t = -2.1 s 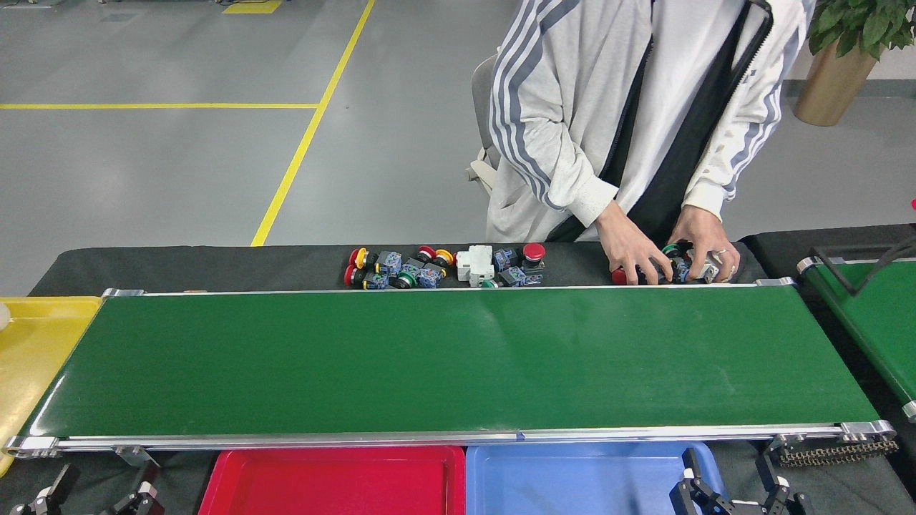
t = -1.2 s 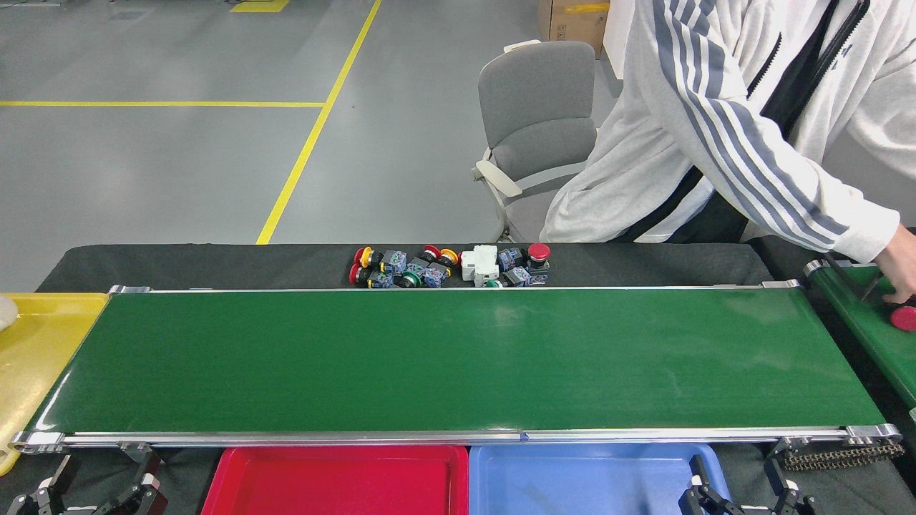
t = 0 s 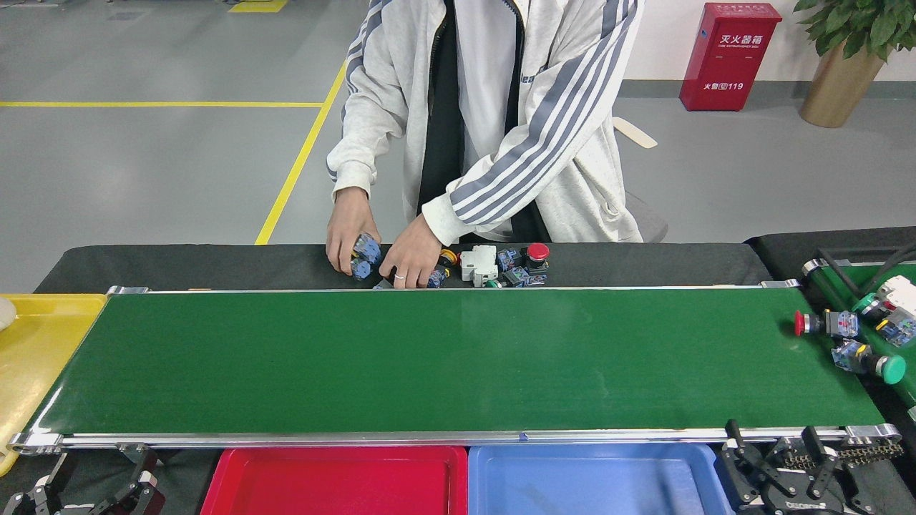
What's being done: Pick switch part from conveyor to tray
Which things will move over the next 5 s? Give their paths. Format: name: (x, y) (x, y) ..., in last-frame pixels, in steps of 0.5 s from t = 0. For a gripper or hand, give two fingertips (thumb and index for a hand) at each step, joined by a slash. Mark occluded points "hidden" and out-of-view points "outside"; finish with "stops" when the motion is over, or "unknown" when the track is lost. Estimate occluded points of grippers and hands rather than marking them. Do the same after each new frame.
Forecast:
green push-button switch: (869, 360) (828, 388) (799, 390) (765, 391) (657, 405) (426, 453) (299, 510) stops
red push-button switch: (826, 323) (797, 340) (772, 342) (742, 342) (714, 342) (686, 343) (648, 341) (622, 342) (595, 342) (565, 336) (537, 326)
green push-button switch: (886, 320) (842, 341) (812, 345) (784, 346) (754, 347) (724, 348) (686, 345) (660, 346) (634, 348) (604, 343) (568, 334)
white circuit breaker: (902, 296) (885, 315) (875, 323) (837, 342) (805, 347) (776, 349) (738, 345) (712, 348) (687, 349) (657, 347) (625, 344)
red push-button switch: (364, 266) (612, 168) hidden (896, 323) (868, 333) (837, 355) (797, 355) (772, 359) (747, 360) (716, 360) (683, 359)
yellow push-button switch: (366, 250) (604, 147) hidden (915, 326) (891, 343) (852, 383) (811, 379) (785, 382) (758, 383) (726, 383) (693, 383)
red push-button switch: hidden hidden hidden (912, 353) (893, 372) (869, 413) (824, 494) hidden (769, 489) stops
green push-button switch: (392, 282) (676, 184) hidden hidden hidden (910, 340) (841, 350) (814, 355) (788, 356) (758, 356) (728, 356)
yellow push-button switch: (439, 267) (439, 267) (439, 267) (442, 267) (441, 267) (437, 267) (458, 236) (598, 172) hidden hidden (867, 316)
red push-button switch: (537, 262) (537, 262) (537, 262) (539, 262) (538, 263) (532, 265) (522, 242) (663, 176) (898, 248) (885, 335) (838, 369)
white circuit breaker: (479, 265) (479, 265) (479, 265) (482, 265) (483, 265) (484, 265) (489, 262) (635, 203) hidden hidden (898, 343)
green push-button switch: (510, 259) (510, 259) (510, 259) (511, 259) (511, 260) (512, 263) (507, 229) (650, 169) hidden hidden hidden
red push-button switch: hidden (421, 262) (421, 262) (423, 262) (422, 263) (417, 267) hidden hidden hidden hidden (784, 179)
hand on the left: (379, 242)/(348, 273) (620, 135)/(621, 186) outside (730, 112)/(750, 147) (541, 192)/(518, 221) (454, 264)/(427, 283) (463, 232)/(469, 270) (606, 168)/(623, 208) (883, 239)/(902, 268) (809, 264)/(823, 280) (626, 222)/(617, 247)
hand on the right: (382, 272)/(398, 288) (669, 150)/(666, 172) outside (820, 133)/(804, 163) (598, 193)/(590, 217) (513, 263)/(510, 277) (508, 216)/(510, 267) (655, 150)/(659, 201) outside outside (795, 171)/(796, 187)
robot's left gripper: (75, 458)/(150, 455) (79, 456)/(153, 453) (79, 456)/(153, 453) (80, 449)/(154, 447) (78, 448)/(152, 445) (79, 448)/(153, 445) (81, 451)/(155, 449) (95, 449)/(166, 451) stops
robot's right gripper: (804, 429)/(733, 423) (863, 445)/(789, 437) (856, 416)/(786, 407) (779, 388)/(736, 386) (698, 363)/(697, 363) (448, 415)/(415, 478) (628, 431)/(572, 451) (741, 425)/(674, 411) (663, 376)/(601, 373) (621, 360)/(563, 361) (548, 322)/(547, 322)

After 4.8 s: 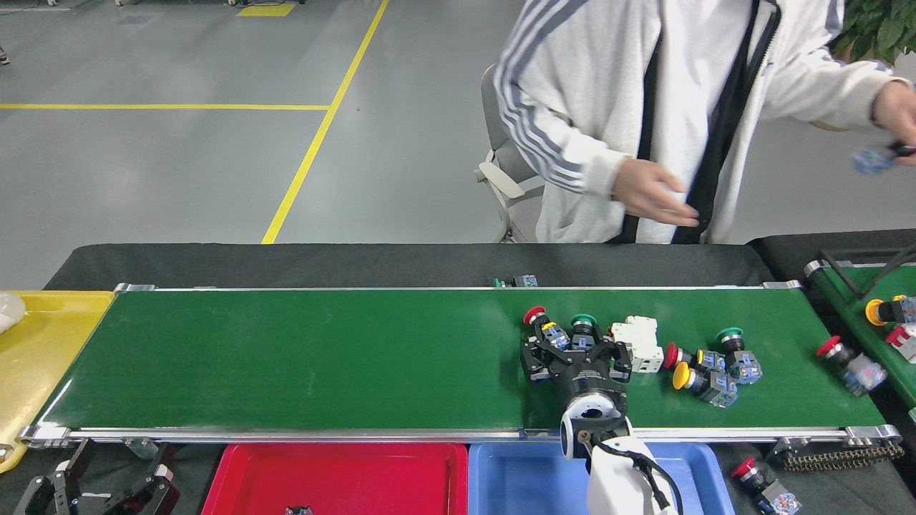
red push-button switch: (545, 328) (524, 323) hidden hidden hidden hidden hidden hidden hidden hidden hidden
green push-button switch: (584, 338) (542, 332) (447, 432) (372, 508) stops
white circuit breaker: (637, 345) (608, 342) (581, 342) (550, 342) (518, 342) (490, 342) (464, 342) (434, 342) (404, 342) (367, 344) (340, 344)
red push-button switch: (694, 359) (666, 359) (639, 360) (608, 360) (574, 360) (545, 360) (529, 342) (493, 331) (370, 455) (310, 484) (303, 484)
yellow push-button switch: (704, 383) (675, 383) (646, 384) (614, 385) (580, 385) (549, 385) (522, 362) (490, 354) (361, 475) hidden hidden
green push-button switch: (739, 356) (711, 356) (683, 357) (653, 357) (619, 356) (589, 356) (554, 323) (521, 309) (491, 309) (456, 310) (429, 310)
yellow push-button switch: (890, 310) (831, 325) (778, 335) (729, 342) (697, 340) (669, 340) (641, 340) (612, 342) (582, 342) (544, 341) (517, 340)
red push-button switch: (852, 366) (818, 372) (790, 374) (757, 375) (724, 375) (695, 375) (667, 375) (636, 375) (603, 375) (565, 374) (536, 373)
white circuit breaker: (907, 343) (882, 342) (847, 354) (810, 362) (777, 361) (748, 362) (720, 362) (689, 362) (656, 362) (618, 360) (590, 359)
green push-button switch: hidden (905, 304) (876, 314) (846, 323) (820, 330) (793, 333) (767, 333) (738, 334) (709, 334) (671, 331) (644, 332)
red push-button switch: (883, 156) (640, 212) hidden hidden hidden (890, 315) (805, 311) (761, 312) (732, 311) (695, 307) (668, 307)
green push-button switch: (515, 283) (527, 275) hidden hidden hidden (907, 348) (856, 351) (796, 354) (759, 355) (721, 350) (693, 350)
hand on the left: (683, 187)/(697, 222) (547, 271)/(505, 284) (646, 239)/(637, 260) (711, 216)/(723, 244) (690, 219)/(689, 248) (675, 243)/(680, 257) (676, 246)/(683, 258) (684, 246)/(685, 261) (688, 246)/(686, 262) (678, 243)/(674, 258) (679, 243)/(675, 259)
hand on the right: (895, 137)/(905, 159) (648, 220)/(637, 227) outside outside outside (686, 173)/(690, 189) (696, 186)/(699, 200) outside outside outside outside
robot's left gripper: (96, 444)/(168, 447) (96, 445)/(168, 448) (96, 444)/(168, 447) (98, 448)/(169, 451) (106, 445)/(177, 450) (106, 445)/(177, 450) (106, 443)/(177, 448) (107, 440)/(179, 446) (105, 442)/(176, 448) (184, 403)/(249, 420) (323, 354)/(380, 369)
robot's right gripper: (580, 327)/(549, 328) (533, 316)/(532, 316) (410, 404)/(373, 463) (577, 397)/(518, 408) (667, 432)/(601, 424) (605, 389)/(550, 404) (557, 341)/(507, 356) (488, 333)/(488, 333) (402, 403)/(357, 462) (577, 437)/(520, 450) (664, 426)/(600, 418)

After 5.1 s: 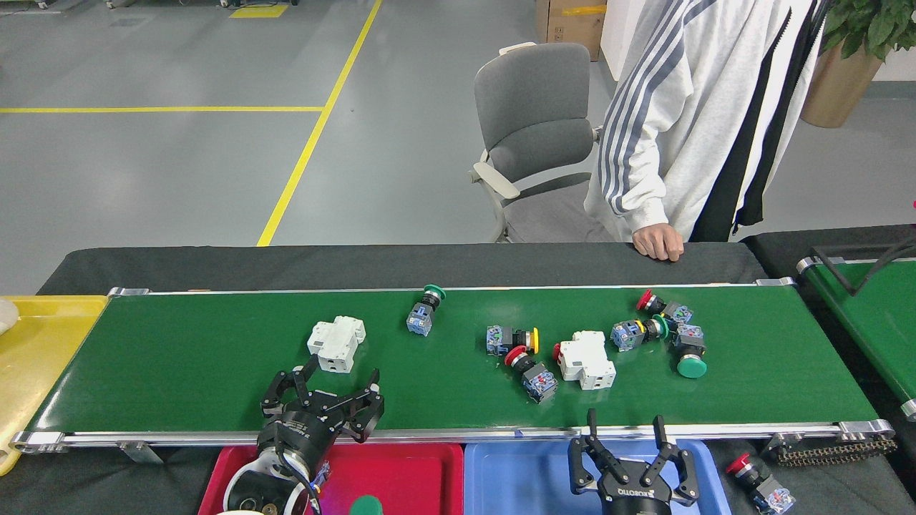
white circuit breaker: (336, 343) (308, 343) (288, 342) (292, 351) (349, 379) (520, 464) (538, 495) (544, 495) (535, 494) stops
green push-button switch: (425, 310) (397, 310) (373, 309) (347, 310) (314, 311) (287, 313) (261, 313) (241, 311) (202, 316) (171, 317) (146, 318)
yellow push-button switch: (512, 340) (481, 339) (452, 335) (425, 336) (391, 336) (362, 338) (336, 339) (313, 336) (273, 340) (242, 342) (220, 341)
red push-button switch: (531, 373) (497, 370) (466, 362) (438, 364) (402, 365) (372, 366) (344, 368) (320, 365) (279, 369) (243, 369) (230, 379)
white circuit breaker: (585, 359) (553, 358) (532, 352) (546, 373) (633, 505) hidden hidden hidden hidden hidden hidden
green push-button switch: (640, 332) (610, 332) (583, 330) (567, 331) (533, 332) (504, 333) (479, 333) (454, 333) (415, 335) (383, 336) (356, 336)
red push-button switch: (664, 308) (635, 308) (609, 308) (585, 308) (553, 308) (526, 308) (500, 309) (479, 309) (441, 310) (411, 312) (386, 312)
green push-button switch: (688, 351) (659, 350) (631, 349) (605, 352) (571, 351) (541, 352) (513, 353) (489, 352) (449, 355) (418, 356) (390, 356)
robot's left gripper: (318, 359)/(374, 373) (270, 352)/(326, 357) (276, 328)/(294, 328) (292, 346)/(295, 346) (325, 376)/(328, 377) (510, 445)/(551, 491) (418, 402)/(478, 435) (203, 434)/(269, 437) (231, 378)/(294, 386) (229, 368)/(287, 371) (232, 364)/(236, 364)
robot's right gripper: (653, 417)/(589, 411) (589, 384)/(532, 388) (533, 333)/(529, 334) (549, 338)/(547, 339) (665, 453)/(621, 491) (785, 455)/(715, 440) (790, 454)/(719, 438) (607, 369)/(547, 383) (669, 424)/(604, 425) (752, 431)/(684, 426) (763, 442)/(695, 437)

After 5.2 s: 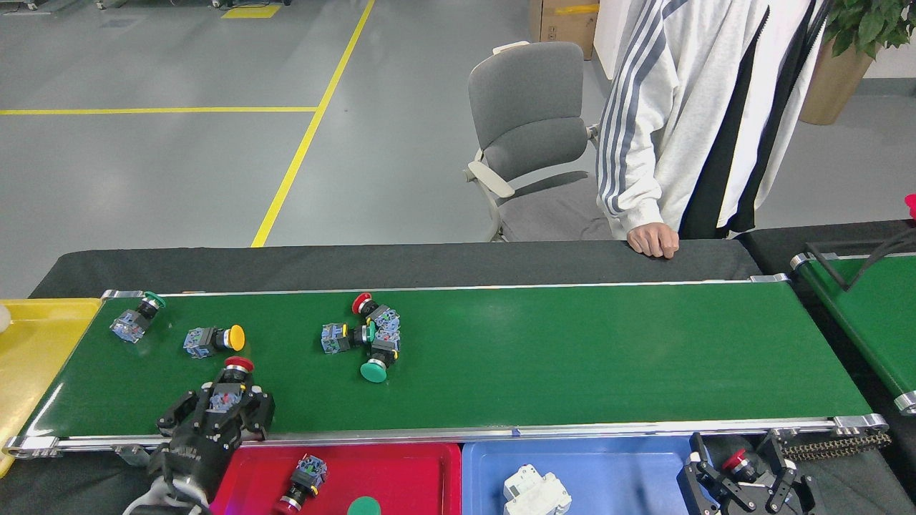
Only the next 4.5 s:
green push-button switch: (137, 318) (114, 316) (80, 324) (50, 337) stops
yellow push-button switch: (213, 340) (189, 340) (160, 340) (131, 341) (99, 343) (58, 352) (16, 362) (8, 368) stops
red push-button switch: (229, 386) (324, 479) (366, 479) stops
green push-button switch: (346, 336) (320, 337) (291, 338) (261, 338) (229, 340) (194, 351) (158, 365) (126, 367) (95, 368) (69, 366)
red push-button switch: (376, 312) (351, 312) (323, 313) (295, 314) (264, 316) (238, 317) (211, 318) (181, 319) (153, 321) (129, 320)
green push-button switch: (379, 356) (352, 357) (323, 358) (293, 359) (260, 360) (288, 416) (335, 495) (310, 506) stops
hand on the left: (674, 239)/(670, 256) (680, 242)/(676, 258) (673, 235)/(672, 250) (663, 225)/(666, 236) outside outside (521, 236)/(514, 243) outside outside outside
hand on the right: outside outside outside outside (560, 232)/(565, 240) (645, 192)/(665, 206) (737, 160)/(784, 179) (741, 154)/(769, 174) (696, 229)/(708, 239) (680, 229)/(681, 240)
robot's left gripper: (245, 379)/(250, 380) (295, 458)/(347, 496) (166, 449)/(235, 452) (256, 368)/(313, 386) (243, 359)/(282, 364) (269, 372)/(276, 373) (310, 465)/(360, 507) (150, 449)/(219, 455) (137, 425)/(206, 428) (134, 445)/(203, 447)
robot's right gripper: (766, 442)/(697, 437) (771, 447)/(702, 440) (779, 446)/(710, 439) (775, 448)/(706, 440) (762, 425)/(694, 420) (758, 425)/(691, 421) (783, 409)/(713, 403) (785, 408)/(715, 403) (787, 408)/(717, 403) (786, 418)/(716, 412)

